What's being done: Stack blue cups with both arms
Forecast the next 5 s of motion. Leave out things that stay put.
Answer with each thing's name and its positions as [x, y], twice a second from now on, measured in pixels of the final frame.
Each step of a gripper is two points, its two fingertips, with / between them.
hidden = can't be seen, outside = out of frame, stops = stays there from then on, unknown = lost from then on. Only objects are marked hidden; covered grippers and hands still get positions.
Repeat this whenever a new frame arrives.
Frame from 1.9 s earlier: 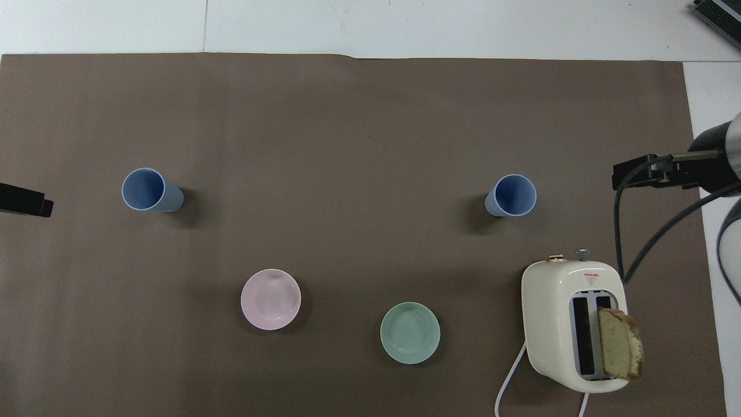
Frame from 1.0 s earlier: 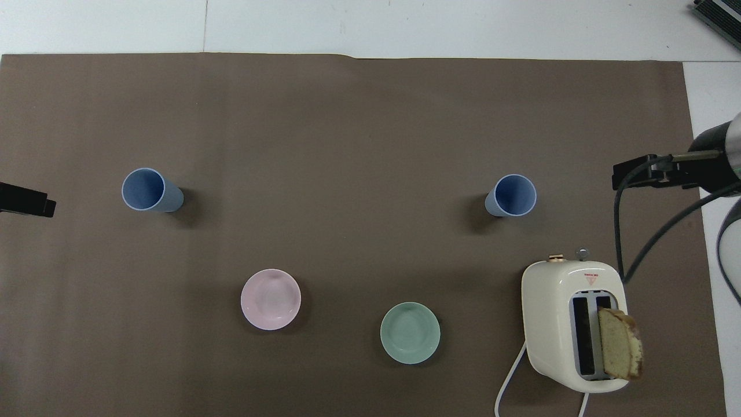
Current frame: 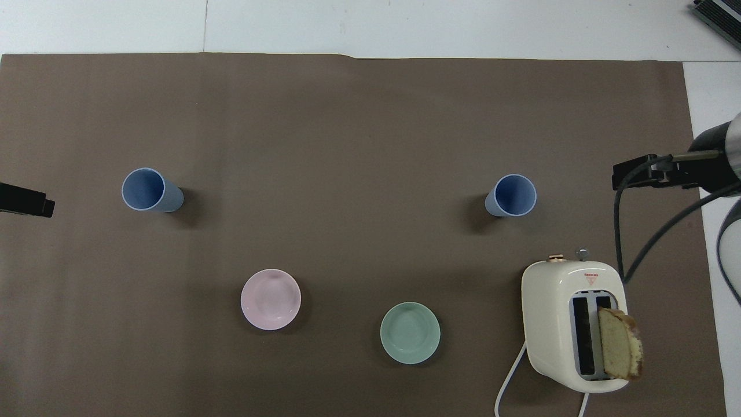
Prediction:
robot's left gripper: [44, 208]/outside [44, 208]/outside [44, 208]/outside [44, 207]/outside [44, 205]/outside [44, 202]/outside [44, 200]/outside [44, 199]/outside [52, 198]/outside [82, 195]/[22, 187] [104, 187]/[51, 180]

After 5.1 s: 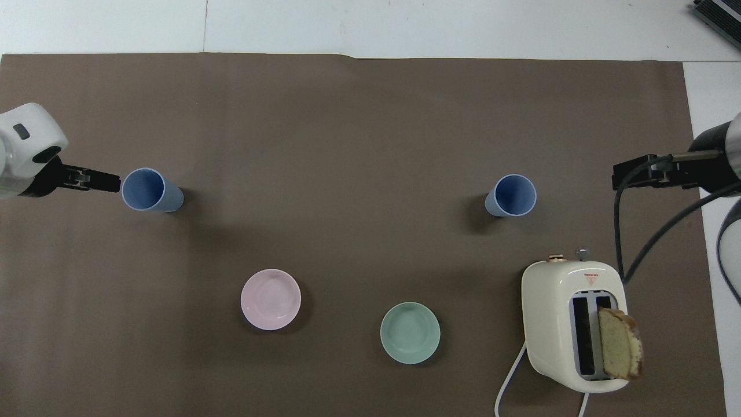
blue cup: [152, 191] [152, 191] [152, 191] [152, 191] [168, 189] [256, 191] [300, 202] [314, 207] stops
robot's left gripper: [109, 185]/[57, 178] [137, 180]/[91, 174] [147, 190]/[112, 188] [136, 188]/[134, 188] [165, 181]/[163, 181] [239, 191]/[237, 191] [285, 204]/[283, 204] [298, 208]/[293, 209] [311, 203]/[273, 206] [236, 199]/[184, 201] [120, 197]/[59, 194]
robot's right gripper: [684, 180]/[618, 182] [684, 180]/[618, 182] [684, 180]/[618, 182] [684, 180]/[618, 182] [684, 180]/[618, 182] [684, 180]/[618, 182] [684, 180]/[618, 182] [685, 180]/[620, 182] [703, 181]/[636, 180] [675, 184]/[613, 184] [597, 184]/[548, 185]

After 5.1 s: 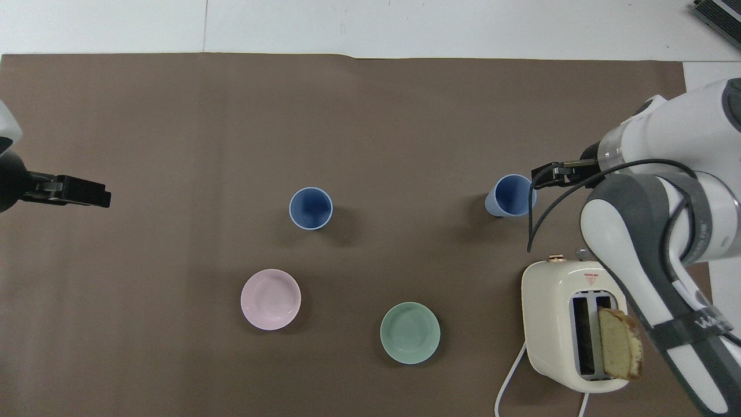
blue cup: [511, 196] [511, 196] [511, 196] [509, 190] [506, 182] [414, 160] [335, 171] [298, 190] [301, 197] [304, 201] [308, 205]
robot's left gripper: [108, 198]/[47, 195] [91, 202]/[29, 199] [85, 201]/[22, 199] [74, 203]/[10, 201] [59, 198]/outside stops
robot's right gripper: [588, 182]/[540, 183] [562, 188]/[519, 189] [546, 192]/[517, 193] [524, 186]/[522, 186] [531, 160]/[529, 160] [439, 161]/[437, 161] [366, 173]/[364, 173] [325, 191]/[323, 191] [328, 194]/[325, 194] [330, 194]/[328, 194] [345, 192]/[312, 193]

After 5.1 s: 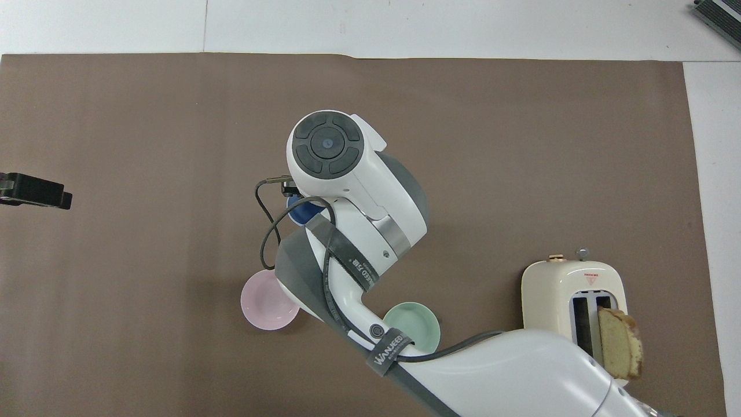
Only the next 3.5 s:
robot's right gripper: [349, 191]/[311, 192] [415, 167]/[363, 164] [537, 149]/[477, 150] [651, 144]/[582, 145] [658, 172]/[593, 169] [654, 179]/[589, 174] [657, 178]/[593, 170] [664, 177]/[599, 169]

